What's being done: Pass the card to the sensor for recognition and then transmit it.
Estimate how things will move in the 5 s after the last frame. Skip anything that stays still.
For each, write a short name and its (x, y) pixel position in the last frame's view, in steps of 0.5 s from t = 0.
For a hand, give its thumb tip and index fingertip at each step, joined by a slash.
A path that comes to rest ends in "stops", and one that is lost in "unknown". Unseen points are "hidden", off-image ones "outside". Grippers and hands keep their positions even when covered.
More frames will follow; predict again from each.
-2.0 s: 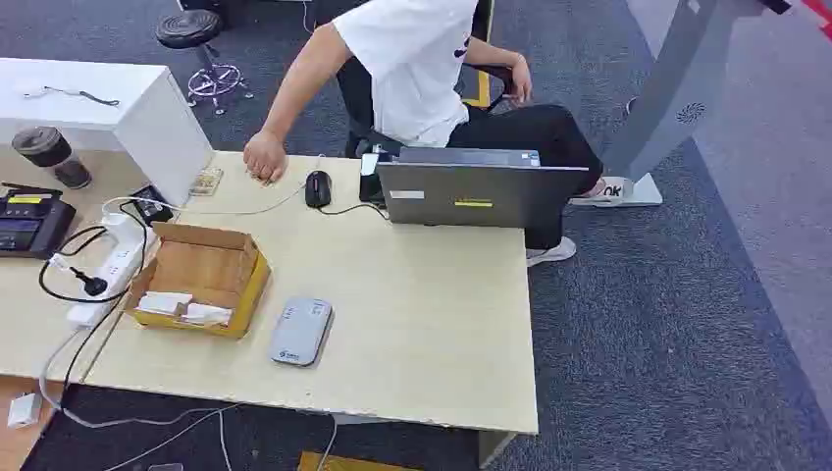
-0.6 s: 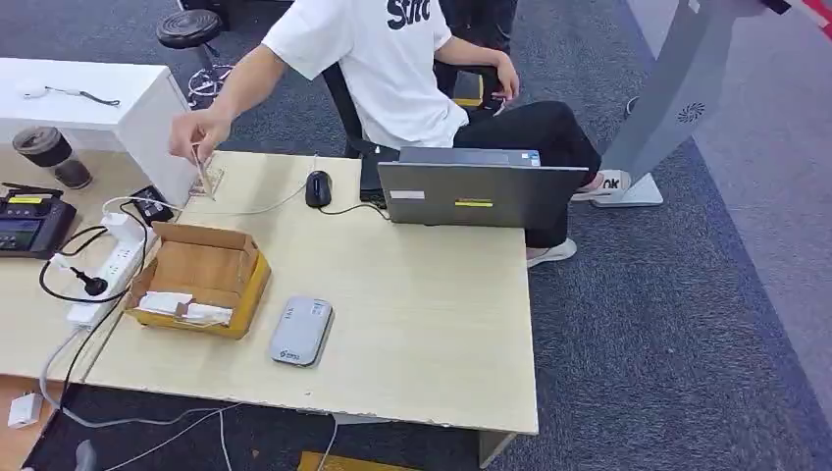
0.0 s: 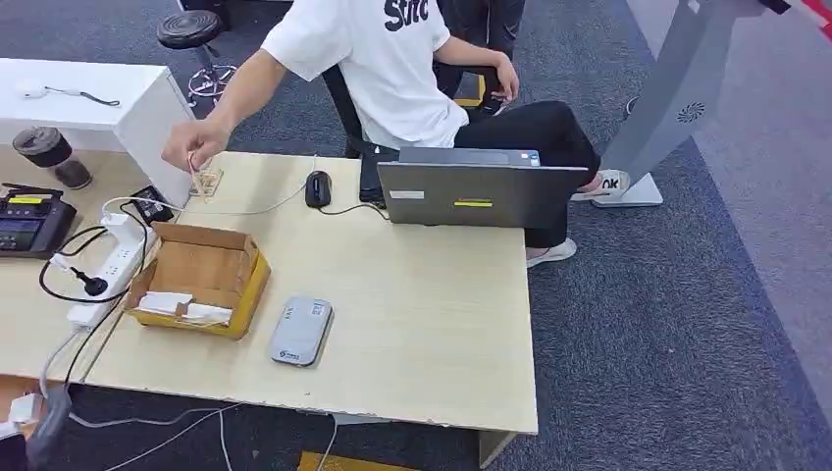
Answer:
gold patterned card: (196, 176) (148, 208) (169, 224) (190, 241) (192, 243) (206, 248) (266, 270) (308, 288) (294, 289) (287, 293) (280, 283)
robot hand: (60, 388)/(0, 397) (91, 312)/(4, 336) (122, 291)/(73, 290) (154, 269)/(141, 244) (166, 257)/(171, 237) (183, 262)/(182, 242) (245, 280)/(247, 257) (297, 296)/(297, 272) (286, 299)/(290, 274) (280, 305)/(287, 278) (274, 295)/(281, 268)
human hand on the left: (196, 165)/(185, 168) (155, 191)/(143, 191) (179, 207)/(168, 210) (203, 223)/(194, 228) (239, 208)/(230, 214) (281, 185)/(270, 191) (277, 194)/(264, 200) stops

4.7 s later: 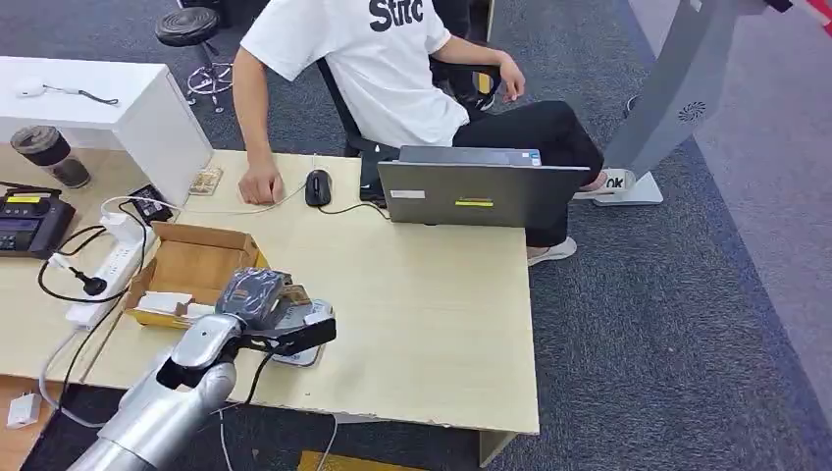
gold patterned card: (287, 297) (276, 274) (264, 251) (252, 228) (222, 182) (210, 171) (211, 178) stops
robot hand: (281, 308)/(289, 281) (269, 285)/(276, 259) (257, 262)/(263, 238) (246, 239)/(250, 216) (215, 193)/(216, 166) (194, 183)/(183, 118) (200, 206)/(182, 124) (219, 274)/(212, 193) (234, 332)/(239, 255) (223, 347)/(227, 267) (200, 363)/(197, 282)
human hand on the left: (279, 195)/(268, 202) (276, 196)/(260, 206) (273, 198)/(253, 211) (270, 199)/(246, 216) (220, 167)/(202, 173) (212, 164)/(200, 167) (214, 174)/(202, 178) (216, 177)/(199, 186) (217, 179)/(197, 191) (221, 172)/(203, 190) (225, 161)/(208, 189)

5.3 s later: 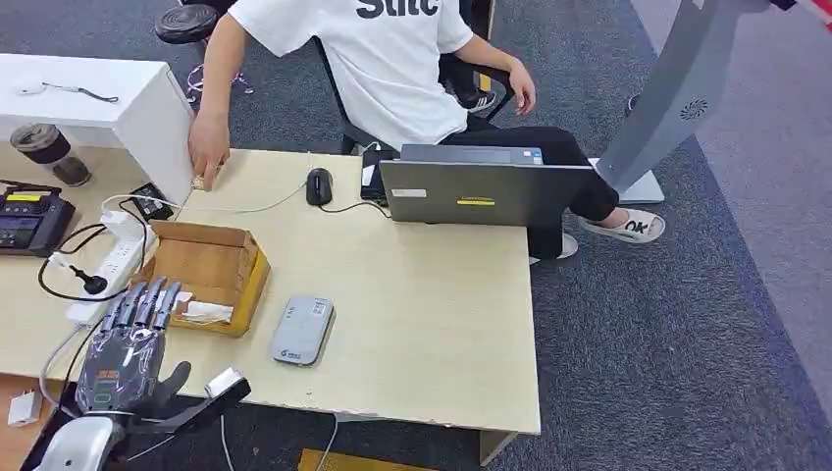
yellow cardboard box: (199, 280) (199, 280) (199, 280) (198, 280) (192, 283) (183, 285) (181, 281) stops
robot hand: (186, 364)/(177, 284) (170, 362)/(152, 281) (160, 356)/(140, 273) (156, 349)/(140, 267) (165, 336)/(153, 266) (169, 314)/(170, 261) (164, 314)/(172, 292) (157, 318)/(170, 306) (153, 318)/(166, 305) (153, 310)/(159, 294) (147, 280)/(152, 265)
human hand on the left: (225, 161)/(208, 189) (223, 160)/(205, 183) (221, 167)/(207, 183) (223, 195)/(213, 206) (225, 234)/(193, 236) (215, 234)/(181, 238) (214, 228)/(181, 235) stops
human hand on the right: (517, 103)/(524, 113) (523, 95)/(531, 106) (532, 83)/(541, 92) outside outside outside outside outside outside outside outside

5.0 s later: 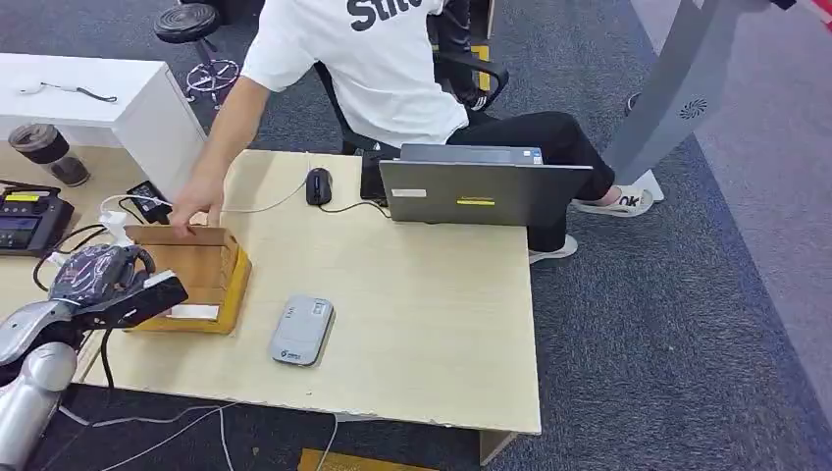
gold patterned card: hidden (208, 177) (211, 155) (277, 182) stops
yellow cardboard box: (181, 278) (182, 278) (182, 278) (182, 278) (182, 278) (182, 278) (182, 278) (182, 278) (186, 275) (194, 259) (199, 248)
robot hand: (147, 280)/(152, 265) (152, 281)/(160, 267) (159, 298)/(165, 280) (117, 349)/(101, 255) (107, 347)/(66, 269) (107, 346)/(62, 272) (128, 337)/(90, 259) (149, 327)/(117, 247) (171, 302)/(160, 228) (180, 296)/(173, 224) (174, 292)/(166, 216)
human hand on the left: (213, 225)/(182, 234) (224, 173)/(202, 177) (208, 143)/(203, 155) (229, 167)/(200, 173) (226, 165)/(212, 168) (177, 208)/(169, 221) (180, 204)/(164, 214) (183, 200)/(158, 207) (203, 220)/(171, 236) (211, 206)/(181, 218) (216, 195)/(189, 205)

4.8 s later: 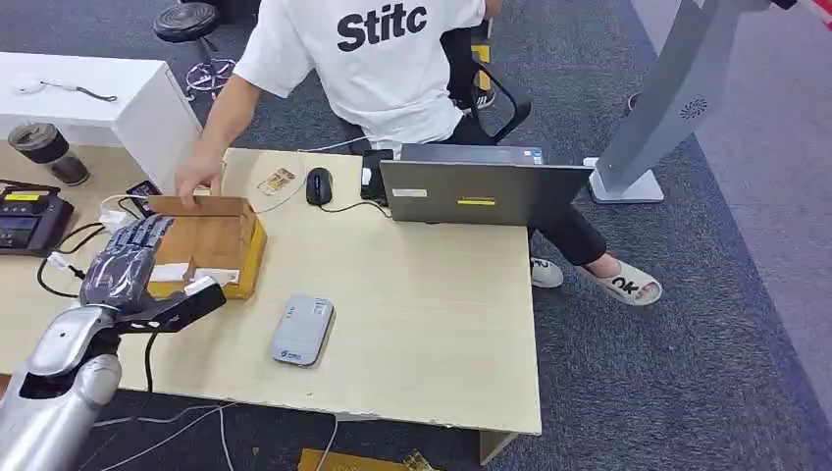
robot hand: (178, 294)/(172, 219) (168, 289)/(157, 211) (166, 290)/(152, 212) (169, 293)/(154, 217) (172, 297)/(156, 223) (185, 294)/(172, 225) (206, 289)/(196, 224) (216, 286)/(216, 249) (216, 285)/(219, 264) (200, 258)/(202, 234) (175, 214)/(177, 187)
human hand on the left: (216, 195)/(189, 206) (216, 195)/(189, 205) (217, 195)/(188, 204) (218, 194)/(187, 204) (219, 194)/(186, 204) (219, 194)/(186, 205) (219, 195)/(186, 205) (216, 194)/(187, 202) (215, 196)/(186, 204) (204, 195)/(179, 199) (184, 192)/(167, 187)

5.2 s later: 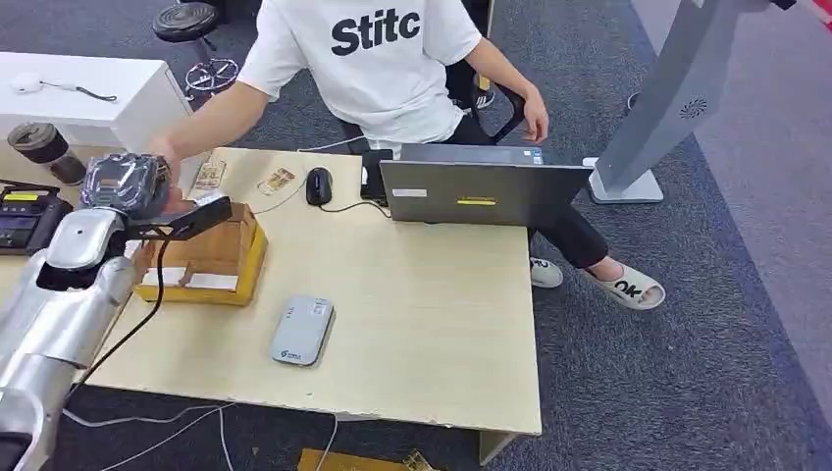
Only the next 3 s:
gold patterned card: hidden (129, 105) (164, 139) (200, 172) (207, 178) stops
robot hand: (165, 196)/(166, 168) (134, 129)/(131, 94) (120, 226)/(73, 182) (107, 324)/(15, 270) outside outside outside
human hand on the left: (175, 190)/(162, 182) (134, 107)/(127, 118) (170, 140)/(160, 152) (206, 173)/(192, 186) (282, 167)/(270, 180) (368, 151)/(360, 164) (455, 135)/(449, 149)
human hand on the right: (529, 133)/(537, 142) (529, 133)/(536, 142) (530, 133)/(536, 142) (531, 134)/(537, 143) (523, 100)/(528, 111) (513, 57)/(516, 70) (503, 14)/(504, 29)

